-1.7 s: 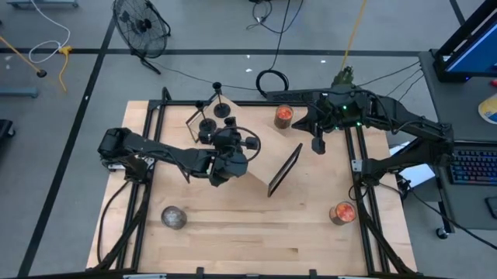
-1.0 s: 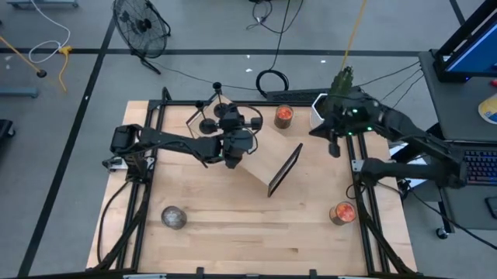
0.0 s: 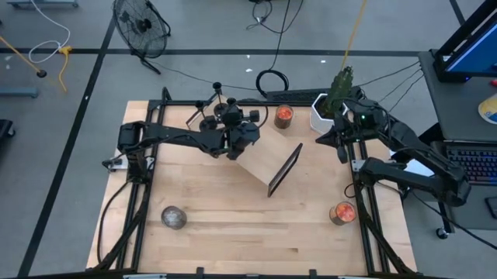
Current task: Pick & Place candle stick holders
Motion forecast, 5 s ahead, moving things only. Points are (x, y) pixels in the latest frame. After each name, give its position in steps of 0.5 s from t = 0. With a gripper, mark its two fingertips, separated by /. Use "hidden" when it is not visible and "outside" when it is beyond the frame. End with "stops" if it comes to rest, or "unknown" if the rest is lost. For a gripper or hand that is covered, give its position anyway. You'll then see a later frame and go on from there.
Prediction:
robot's left gripper: (230, 98)/(231, 98) (229, 95)/(229, 95) (229, 97)/(231, 97) (226, 98)/(235, 97) (227, 102)/(241, 102) (230, 107)/(244, 108) (231, 109)/(244, 112) (228, 111)/(242, 114) (225, 110)/(239, 114) (218, 108)/(233, 111) (209, 134)/(225, 142)

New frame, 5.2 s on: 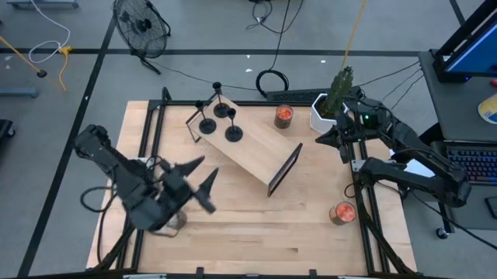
robot's left gripper: (206, 153)/(220, 164) (200, 176)/(210, 189) (217, 182)/(225, 195) (241, 157)/(245, 161) (254, 144)/(255, 144) (255, 142)/(256, 142) (250, 138)/(250, 138) (247, 136)/(247, 136) (243, 134)/(243, 134) (240, 133)/(240, 133) (237, 131)/(237, 131)

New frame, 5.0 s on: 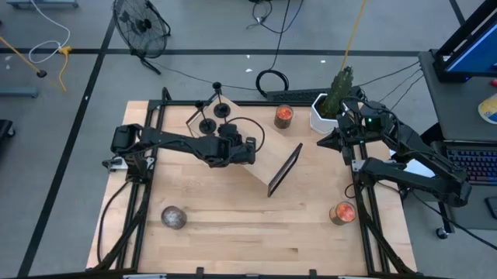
grey candle in glass jar: (174, 218) (174, 218) (174, 218) (174, 218) hidden (174, 218) (174, 218) (174, 218) (174, 218) (177, 216) (184, 214)
robot's left gripper: (237, 131)/(237, 131) (238, 132)/(239, 132) (245, 141)/(248, 142) (245, 188)/(245, 188) (197, 209)/(197, 209) (167, 208)/(172, 209) (152, 213)/(163, 215) (155, 207)/(168, 210) (158, 207)/(171, 209) (164, 209)/(170, 211) (170, 206)/(170, 207)

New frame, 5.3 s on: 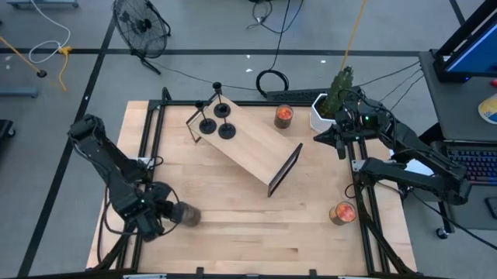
grey candle in glass jar: (187, 215) (214, 196) (248, 166) (250, 161) (251, 156) (252, 151) (252, 152) (249, 153) stops
robot's left gripper: (174, 208)/(175, 208) (201, 189)/(201, 189) (235, 159)/(235, 159) (242, 150)/(242, 150) (238, 148)/(238, 148) (238, 146)/(238, 146) (238, 146)/(238, 146) (236, 144)/(241, 144) (237, 137)/(242, 137) (214, 138)/(219, 139) (193, 133)/(197, 134)
robot's right gripper: (314, 138)/(314, 138) (310, 141)/(310, 141) (307, 136)/(307, 136) (307, 130)/(307, 130) (303, 131)/(303, 131) (303, 131)/(303, 131) (303, 131)/(303, 131) (303, 131)/(303, 131) (303, 127)/(303, 127) (300, 114)/(300, 114) (290, 106)/(290, 106)

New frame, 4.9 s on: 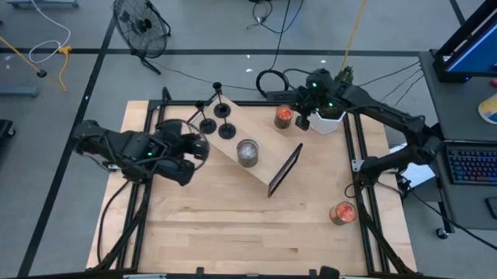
orange candle in glass jar: (283, 117) (283, 117) (283, 117) (283, 117) (283, 117) (283, 117) (285, 114) (287, 109) (289, 103) (285, 112) (279, 124)
robot's left gripper: (196, 133)/(201, 134) (186, 138)/(190, 139) (187, 143)/(190, 143) stops
robot's right gripper: (291, 108)/(291, 108) (289, 107)/(289, 105) (296, 114)/(296, 108) (290, 109)/(290, 103) (289, 117)/(289, 111) (291, 120)/(290, 115) (290, 121)/(289, 116) (289, 117)/(289, 117) (292, 110)/(292, 110) (289, 108)/(289, 108) (287, 126)/(287, 126)

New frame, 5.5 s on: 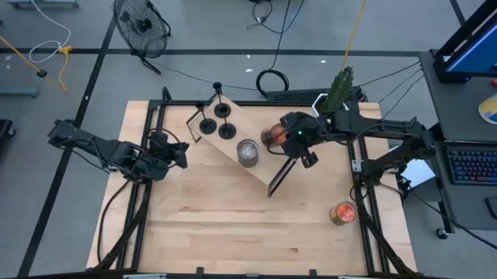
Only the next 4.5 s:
robot's left gripper: (187, 143)/(190, 144) (187, 142)/(190, 144) (187, 142)/(190, 144) (187, 142)/(190, 144) (187, 142)/(190, 144) (187, 142)/(190, 144) (187, 143)/(190, 146) (187, 143)/(190, 145) (189, 147)/(192, 150) (197, 149)/(199, 153)
robot's right gripper: (284, 143)/(284, 143) (276, 145)/(276, 145) (274, 147)/(274, 147) (270, 146)/(268, 143) (265, 143)/(263, 139) (272, 134)/(271, 130) (308, 142)/(308, 142) (326, 163)/(326, 163) (343, 197)/(343, 197) (352, 199)/(352, 199)

